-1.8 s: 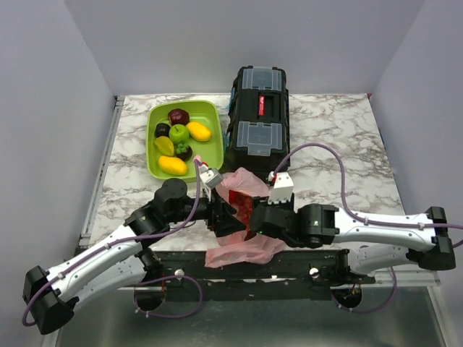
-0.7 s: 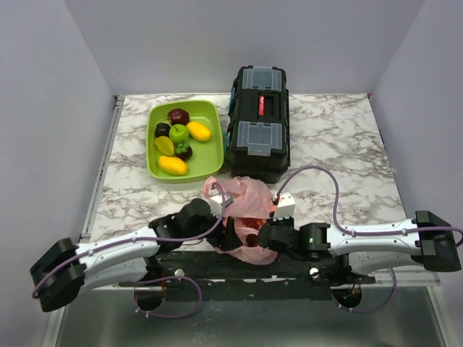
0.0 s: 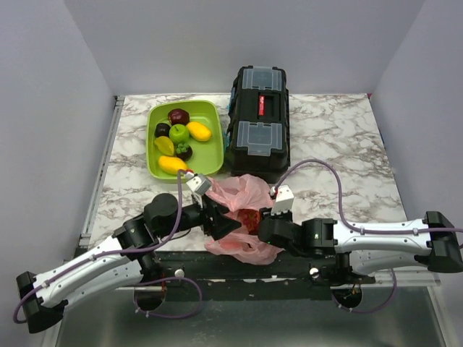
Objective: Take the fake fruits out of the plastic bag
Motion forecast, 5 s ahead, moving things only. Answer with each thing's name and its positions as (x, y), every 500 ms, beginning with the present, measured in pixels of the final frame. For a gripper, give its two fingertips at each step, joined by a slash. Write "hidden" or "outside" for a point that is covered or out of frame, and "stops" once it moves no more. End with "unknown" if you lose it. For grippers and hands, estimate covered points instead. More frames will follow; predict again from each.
pink plastic bag: (244, 219) (244, 220) (252, 222) (252, 223) (251, 222) (251, 223) (252, 226) (252, 225) (252, 220) (254, 221) (254, 226)
bunch of red grapes: (249, 218) (244, 214) hidden hidden hidden hidden (248, 211) (250, 210) hidden hidden (246, 233)
robot's left gripper: (230, 211)/(241, 224) (234, 197)/(242, 200) (232, 188)/(240, 190) (220, 186)/(236, 194) (208, 199)/(222, 215) (227, 222)/(235, 234) (242, 211)/(251, 220) (250, 207)/(260, 214) (248, 205)/(264, 213) (255, 209)/(258, 210) (251, 215)/(253, 217)
robot's right gripper: (259, 223)/(272, 220) (244, 228)/(256, 220) (244, 243)/(252, 238) (250, 231)/(267, 222) (241, 217)/(264, 207) (254, 210)/(254, 210) (256, 203)/(256, 203) (256, 203)/(256, 203) (259, 202)/(259, 202) (265, 204)/(265, 204) (265, 205)/(265, 205)

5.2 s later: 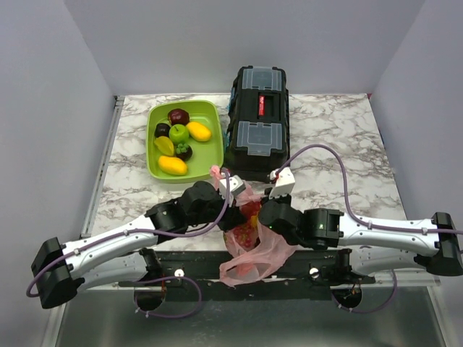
pink plastic bag: (253, 228) (252, 225) (253, 219) (251, 217) stops
bunch of red grapes: (246, 233) (247, 232) (255, 228) (254, 226) (255, 226) (258, 226) (256, 224) (255, 221) (255, 214) (261, 215) (259, 215)
yellow-green citrus fruit: (255, 220) (253, 218) (249, 209) (248, 211) (249, 210) hidden hidden hidden (242, 205) hidden hidden
robot's left gripper: (245, 217)/(247, 219) (249, 221)/(251, 223) (238, 212)/(252, 230) (231, 216)/(239, 230) (246, 220)/(252, 225) (245, 217)/(257, 225) (252, 218)/(253, 219) (251, 207)/(251, 207) (247, 199)/(248, 199) (258, 217)/(261, 220) (249, 216)/(263, 228)
robot's right gripper: (262, 199)/(262, 199) (262, 193)/(262, 193) (269, 198)/(269, 198) (267, 198)/(267, 198) (268, 196)/(268, 196) (268, 197)/(268, 197) (261, 202)/(261, 202) (271, 199)/(271, 199) (277, 200)/(277, 200) (276, 212)/(276, 212) (272, 204)/(272, 204)

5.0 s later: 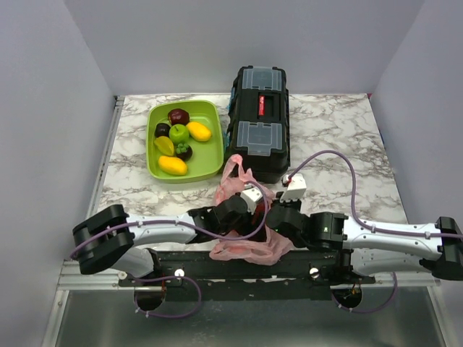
pink plastic bag: (252, 215) (257, 215) (258, 215) (259, 216) (264, 217) (267, 217) (261, 218) (260, 215) stops
bunch of red grapes: (259, 215) (266, 218) (266, 219) (267, 218) (269, 215) hidden (264, 210) (248, 195) (212, 163) (197, 145) (201, 150)
robot's left gripper: (250, 216)/(264, 228) (260, 214)/(263, 217) (264, 209)/(264, 209) (261, 214)/(269, 223) (261, 213)/(278, 227) (265, 213)/(269, 216) (263, 208)/(266, 211) (245, 200)/(248, 203) (207, 157)/(212, 157) (194, 139)/(197, 137) (199, 152)/(204, 147)
robot's right gripper: (272, 204)/(272, 204) (277, 203)/(277, 203) (283, 202)/(283, 202) (282, 211)/(282, 211) (292, 219)/(292, 219) (292, 217)/(292, 217) (289, 216)/(289, 216) (292, 210)/(292, 210) (285, 208)/(285, 208) stops

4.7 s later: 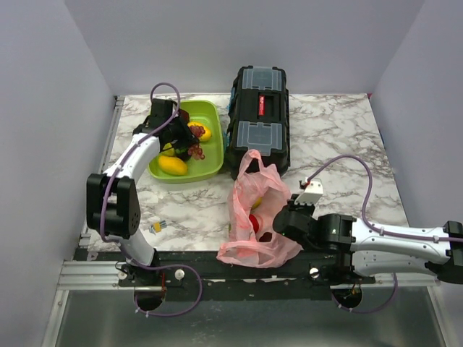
pink plastic bag: (260, 213) (260, 213) (258, 213) (256, 215) (257, 216) (257, 216) (256, 217) (254, 217) (252, 215) stops
bunch of red grapes: (196, 144) (204, 155) (206, 158) stops
red apple: (250, 223) (250, 223) (250, 223) (250, 224) (250, 226) (248, 222) hidden hidden (238, 191) (207, 165) (190, 150)
robot's left gripper: (196, 142)/(198, 140) (198, 153)/(208, 144) (199, 157)/(212, 151) (230, 210)/(240, 218) (255, 217)/(261, 224) (241, 210)/(254, 221) (230, 215)/(246, 227) (235, 209)/(249, 220) (239, 187)/(252, 197) (200, 164)/(215, 163) (191, 154)/(199, 141)
robot's right gripper: (284, 207)/(284, 207) (285, 207)/(285, 207) (277, 211)/(277, 211) (263, 213)/(263, 213) (264, 213)/(264, 213) (264, 213)/(264, 213) (264, 214)/(264, 214) (264, 215)/(264, 215) (263, 217)/(263, 217) (264, 214)/(264, 214) (268, 214)/(268, 214)

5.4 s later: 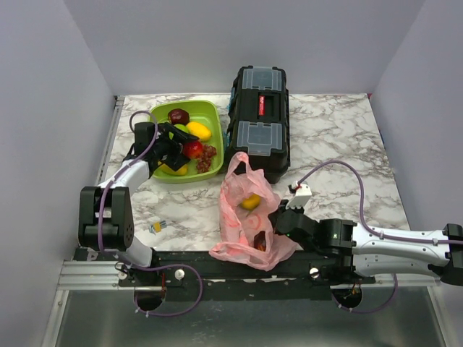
yellow-green citrus fruit: (250, 200) (250, 200) (250, 200) (250, 200) (251, 199) hidden (252, 200) hidden (253, 198) (255, 205) (239, 185)
robot's left gripper: (189, 157)/(197, 137) (188, 157)/(200, 140) (216, 197)/(227, 200) (243, 214)/(252, 222) (253, 202)/(262, 207) (247, 195)/(259, 201) (239, 191)/(256, 199) (243, 192)/(257, 199) (245, 190)/(259, 198) (245, 195)/(256, 204) (242, 189)/(247, 201)

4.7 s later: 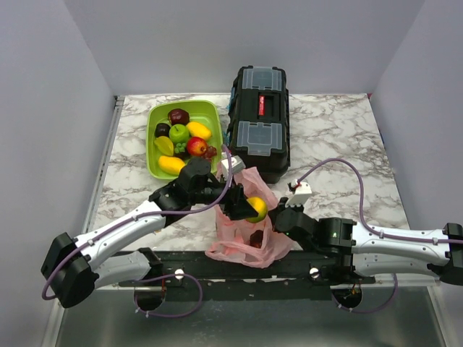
pink plastic bag: (248, 217) (247, 218) (247, 215) (247, 216) (247, 217) (250, 215) (256, 205) (267, 204) (275, 206) (279, 207) (279, 207)
yellow-green citrus fruit: (255, 210) (228, 169) (189, 142) (187, 151) (190, 163) (187, 167) stops
orange: hidden hidden (272, 223) (272, 223) (272, 223) (273, 223) hidden (276, 203) (277, 205) stops
small dark brown fruit: (257, 239) (257, 239) (257, 239) (257, 239) (257, 239) (258, 236) hidden hidden (296, 211) (295, 211) hidden
robot's left gripper: (251, 202)/(258, 212) (220, 164)/(232, 172) (180, 144)/(194, 136) (182, 155)/(190, 142) (181, 167)/(189, 147) (181, 158)/(192, 139) (191, 145)/(207, 135) (211, 177)/(223, 181) (246, 209)/(249, 229) (273, 220)/(278, 244) (275, 216)/(283, 241)
robot's right gripper: (269, 212)/(269, 212) (270, 212)/(270, 212) (271, 211)/(271, 211) (273, 212)/(273, 212) (274, 213)/(274, 213) (275, 201)/(275, 201) (273, 162)/(273, 162) (270, 169)/(270, 169) (274, 188)/(298, 186) (299, 198)/(325, 202) (297, 213)/(324, 222)

